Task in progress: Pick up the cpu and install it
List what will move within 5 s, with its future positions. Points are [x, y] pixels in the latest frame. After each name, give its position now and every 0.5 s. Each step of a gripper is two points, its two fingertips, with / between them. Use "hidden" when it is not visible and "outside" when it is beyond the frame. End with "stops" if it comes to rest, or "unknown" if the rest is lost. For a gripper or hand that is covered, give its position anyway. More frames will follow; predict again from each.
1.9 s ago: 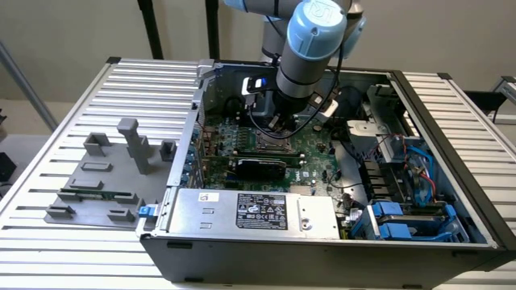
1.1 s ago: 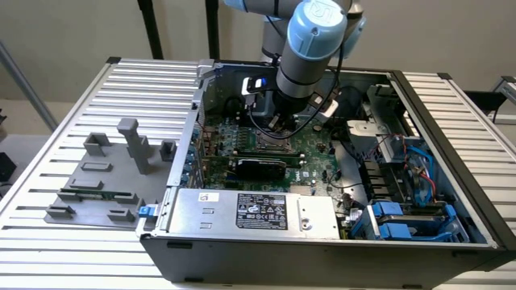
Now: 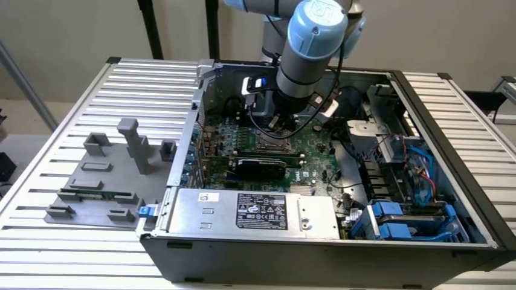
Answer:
gripper: [279, 128]/[279, 127] [279, 128]/[279, 128] [279, 128]/[279, 128] [279, 127]/[279, 126] [279, 127]/[279, 127] [279, 128]/[279, 128] [278, 129]/[278, 129] [274, 131]/[274, 131] [268, 132]/[268, 132] [265, 134]/[265, 134] [264, 136]/[264, 136]

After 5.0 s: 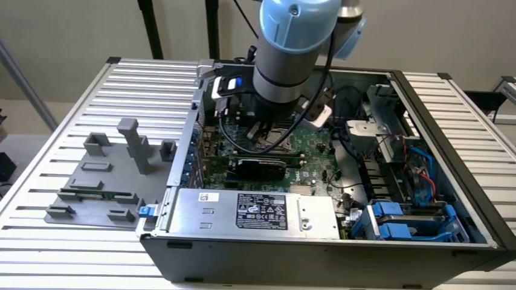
gripper: [264, 136]/[264, 136] [261, 139]/[261, 138] [259, 139]/[259, 139] [257, 142]/[257, 141] [255, 143]/[255, 143] [255, 145]/[255, 145] stops

